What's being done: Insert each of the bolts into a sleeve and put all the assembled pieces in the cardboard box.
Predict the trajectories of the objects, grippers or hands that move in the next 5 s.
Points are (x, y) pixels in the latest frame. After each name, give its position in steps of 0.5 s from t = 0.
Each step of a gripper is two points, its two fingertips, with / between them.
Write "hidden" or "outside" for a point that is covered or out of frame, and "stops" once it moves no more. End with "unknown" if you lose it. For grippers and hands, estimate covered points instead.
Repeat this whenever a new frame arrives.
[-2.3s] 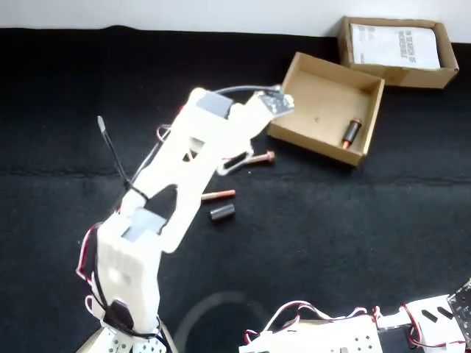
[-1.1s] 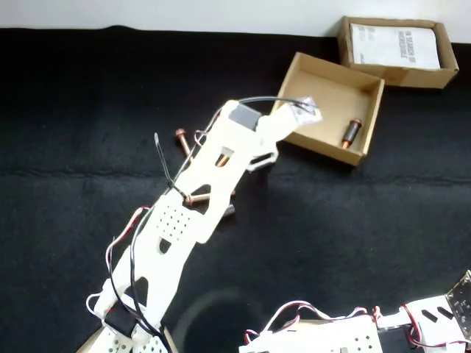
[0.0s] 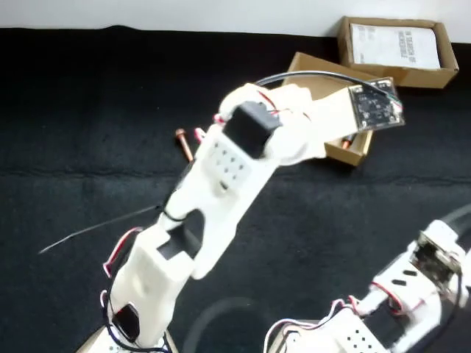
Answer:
copper bolt: hidden (275, 92) (228, 68) (179, 105) (188, 164) (207, 157) (229, 126) (253, 131) (263, 140) (260, 132) (259, 129)
black sleeve: hidden (387, 170) (318, 163) (305, 174) (266, 193) (255, 192) (255, 183) (255, 183) (255, 183) (255, 183) (264, 180)
left gripper: (300, 125)/(304, 134) (267, 87)/(277, 95) (220, 63)/(237, 68) (169, 97)/(188, 105) (181, 159)/(195, 165) (199, 152)/(214, 158) (220, 119)/(237, 126) (246, 123)/(261, 131) (256, 132)/(271, 141) (253, 123)/(269, 132) (253, 119)/(269, 128)
right gripper: outside (378, 162)/(398, 165) (308, 157)/(328, 158) (294, 170)/(314, 171) (255, 191)/(275, 188) (245, 191)/(265, 186) (244, 182)/(264, 177) (244, 182)/(265, 178) (245, 181)/(265, 177) (245, 181)/(265, 176) (254, 183)/(272, 174)

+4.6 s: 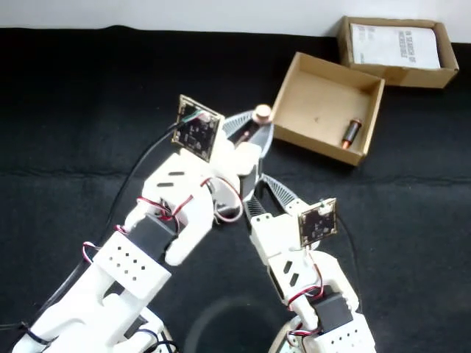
copper bolt: (261, 124) (259, 130) (273, 137) (271, 138) (271, 138) (270, 145) (269, 159) (277, 164) (292, 160) (308, 157) (328, 122)
black sleeve: (255, 183) (266, 179) (266, 179) (266, 179) (266, 179) hidden hidden hidden hidden (308, 160) hidden
left gripper: (254, 113)/(270, 124) (252, 121)/(269, 129) (266, 128)/(282, 138) (265, 130)/(280, 139) (264, 130)/(280, 139) (264, 136)/(279, 146) (262, 152)/(277, 161) (238, 167)/(251, 174) (200, 178)/(209, 183) (163, 190)/(167, 192) (151, 191)/(156, 193)
right gripper: (245, 181)/(264, 176) (257, 184)/(274, 173) (258, 182)/(276, 174) (258, 182)/(276, 174) (258, 182)/(276, 174) (258, 182)/(276, 174) (258, 182)/(276, 174) (266, 175)/(286, 168) (281, 163)/(303, 158) (296, 151)/(319, 149) (318, 120)/(339, 119)

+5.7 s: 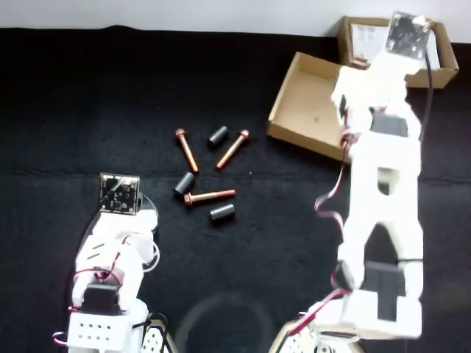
copper bolt: (358, 73) hidden hidden (339, 120) stops
left gripper: (135, 193)/(141, 195) (129, 194)/(135, 196) (129, 194)/(135, 196) (129, 194)/(135, 196) (129, 194)/(135, 196) (124, 195)/(130, 196) (113, 195)/(119, 196) (102, 196)/(108, 197) (102, 196)/(108, 197) (103, 203)/(109, 204) (102, 224)/(108, 223)
right gripper: (349, 76)/(366, 77) (354, 88)/(369, 91) (344, 104)/(360, 107) (322, 109)/(346, 111) (278, 131)/(298, 126) (239, 170)/(250, 156) (228, 193)/(232, 177) (217, 216)/(214, 197) (221, 219)/(217, 203) (229, 192)/(230, 180) (279, 138)/(291, 129)

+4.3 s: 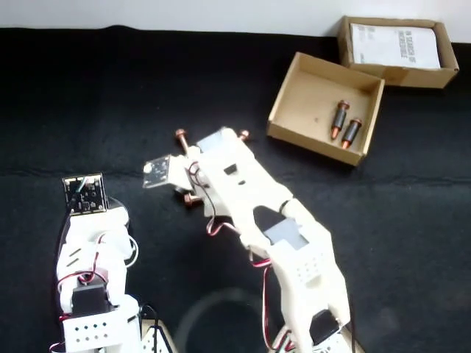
copper bolt: (209, 196) (209, 196) (209, 196) (209, 196) (209, 196) (209, 196) (209, 196) (209, 196) (206, 200) (194, 218) (193, 225)
left gripper: (102, 196)/(108, 197) (105, 213)/(111, 213) (98, 232)/(104, 231) (96, 221)/(103, 219) (153, 190)/(167, 186) (171, 193)/(189, 193) (191, 194)/(218, 193) (193, 196)/(228, 190) (193, 199)/(224, 195) (194, 208)/(205, 209) (188, 215)/(197, 217)
right gripper: (222, 214)/(218, 201) (239, 158)/(247, 147) (318, 117)/(335, 112) outside outside outside outside outside outside outside outside

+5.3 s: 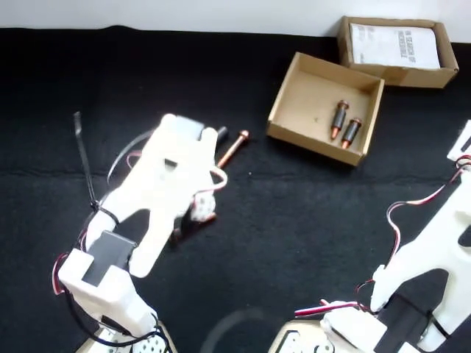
copper bolt: (193, 225) hidden (191, 207) (177, 221) (163, 234) (160, 237) (160, 237) (160, 237) (156, 221) (146, 181) (136, 142)
left gripper: (172, 235)/(183, 235) (174, 252)/(183, 252) (171, 213)/(180, 210) (164, 211)/(174, 210) (157, 210)/(168, 210) (153, 234)/(188, 230) (147, 230)/(182, 226) (147, 220)/(172, 218) (149, 202)/(166, 202) (140, 165)/(156, 165) (130, 128)/(145, 128)

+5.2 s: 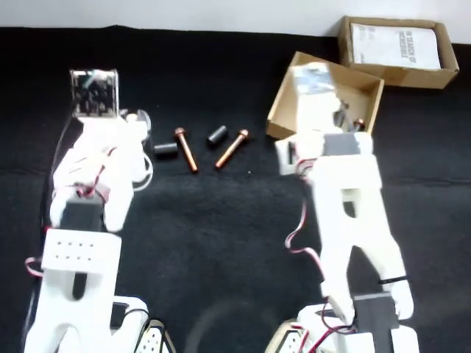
black sleeve: hidden hidden (266, 151) (282, 153) (288, 154) (289, 158) (289, 158) (289, 158) (292, 158) (296, 159) (300, 159)
copper bolt: (132, 126) (173, 215) (208, 245) (208, 245) (208, 245) (208, 245) (208, 245) (208, 245) (205, 243) (202, 241) (199, 238)
left gripper: (127, 113)/(141, 113) (144, 115)/(149, 115) (151, 157)/(158, 157) (174, 215)/(213, 215) (179, 237)/(227, 231) (179, 237)/(201, 232) (180, 232)/(205, 226) (183, 238)/(211, 230) (186, 235)/(212, 229) (190, 230)/(210, 227) (194, 224)/(209, 224)
right gripper: (293, 143)/(309, 140) (241, 141)/(256, 136) (258, 152)/(275, 147) (272, 154)/(291, 151) (278, 154)/(297, 152) (279, 158)/(298, 156) (279, 158)/(298, 156) (279, 158)/(298, 156) (282, 159)/(301, 156) (286, 159)/(305, 157) (290, 160)/(308, 157)

